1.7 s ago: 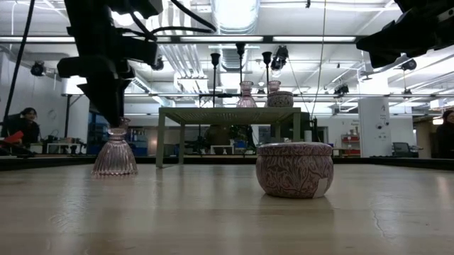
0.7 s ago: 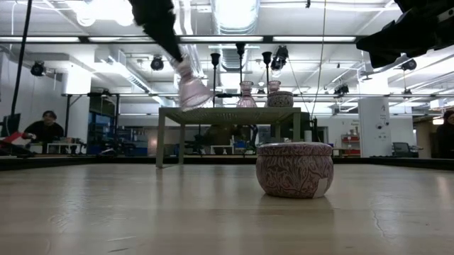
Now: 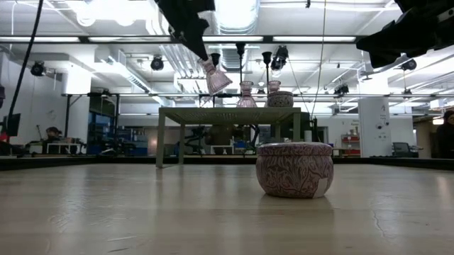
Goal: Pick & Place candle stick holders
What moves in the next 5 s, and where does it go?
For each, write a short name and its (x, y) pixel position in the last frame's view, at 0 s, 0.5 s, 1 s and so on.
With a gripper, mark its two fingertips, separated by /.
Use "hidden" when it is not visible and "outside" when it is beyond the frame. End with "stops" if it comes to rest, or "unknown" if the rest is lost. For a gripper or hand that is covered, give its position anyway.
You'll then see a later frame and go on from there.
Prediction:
pink ribbed glass candlestick holder: (215, 76) (217, 93) (214, 97) stops
robot's left gripper: (207, 56)/(207, 56) (214, 76)/(214, 76) (213, 85)/(214, 86) (214, 82)/(214, 82) (214, 82)/(214, 82) (213, 79)/(214, 82) (204, 53)/(206, 52) (181, 34)/(181, 34) (148, 43)/(148, 42) (131, 65)/(131, 64) (122, 61)/(121, 61)

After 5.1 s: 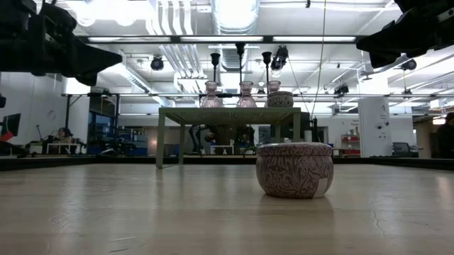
robot's right gripper: (357, 46)/(357, 46) (357, 46)/(357, 46) (357, 45)/(357, 45) outside outside outside outside outside outside outside outside

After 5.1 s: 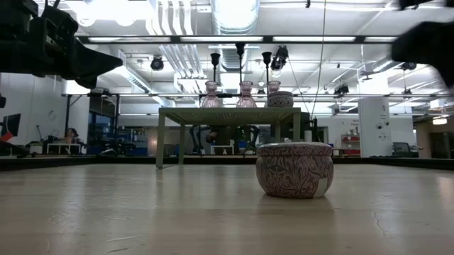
grey-green patterned candle tin: hidden (315, 71) (254, 64) (250, 83) (241, 90) (246, 95) (249, 100) (246, 101) stops
robot's right gripper: outside (313, 68)/(304, 83) (243, 60)/(257, 73) (240, 84)/(259, 91) (229, 90)/(248, 96) (235, 95)/(255, 100) (239, 102)/(259, 105) (239, 101)/(259, 104) (241, 87)/(258, 92) (246, 60)/(256, 69) (262, 6)/(246, 32)

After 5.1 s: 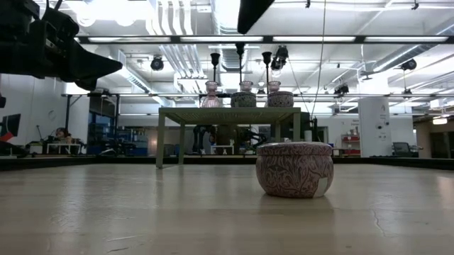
pink patterned candle tin: (294, 170) (294, 170) (295, 170) (295, 170) (295, 170) (291, 166) (265, 130) (204, 61) (191, 54) (201, 79) (209, 94)
robot's right gripper: (265, 3)/(244, 32) (295, 95)/(264, 104) (312, 139)/(276, 142) (309, 158)/(275, 156) (314, 175)/(280, 169) (307, 175)/(278, 170) (280, 134)/(258, 140) (190, 47)/(199, 68) (180, 45)/(199, 63) (186, 80)/(205, 92) (198, 92)/(217, 99)

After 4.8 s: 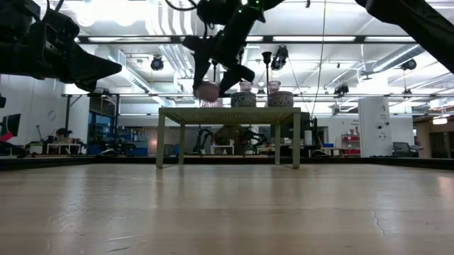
robot's right gripper: (195, 86)/(214, 96) (199, 95)/(218, 101) (199, 96)/(219, 103) (197, 95)/(219, 103) (202, 79)/(220, 86) (225, 63)/(230, 65) (213, 24)/(213, 24) outside outside (338, 23)/(338, 23) (351, 53)/(351, 53)

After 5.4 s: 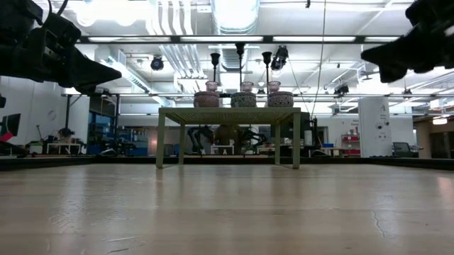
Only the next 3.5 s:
robot's right gripper: (361, 55)/(361, 55) (365, 68)/(365, 68) stops

